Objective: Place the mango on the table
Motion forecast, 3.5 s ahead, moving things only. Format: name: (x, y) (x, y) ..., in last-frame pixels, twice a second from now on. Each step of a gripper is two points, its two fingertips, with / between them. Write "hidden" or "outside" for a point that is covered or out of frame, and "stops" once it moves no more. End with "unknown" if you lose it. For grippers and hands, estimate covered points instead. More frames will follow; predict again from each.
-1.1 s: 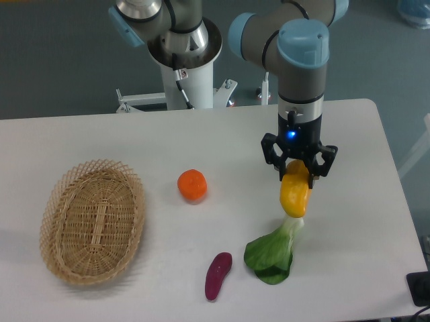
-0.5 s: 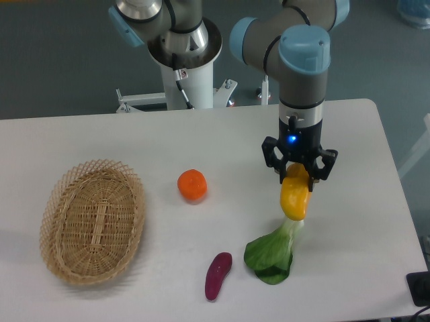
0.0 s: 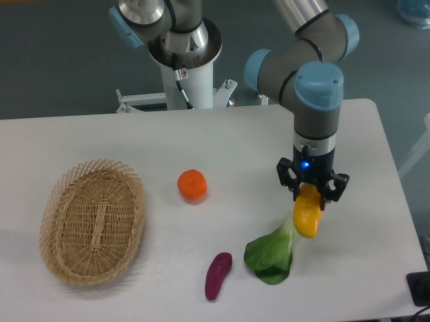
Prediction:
yellow mango: (308, 211) (296, 192) (287, 184) stops
gripper: (321, 210)/(297, 202) (312, 187)/(295, 174) (295, 182)/(279, 168) (300, 183)/(274, 162) (317, 184)/(289, 164) (319, 184)/(291, 164) stops

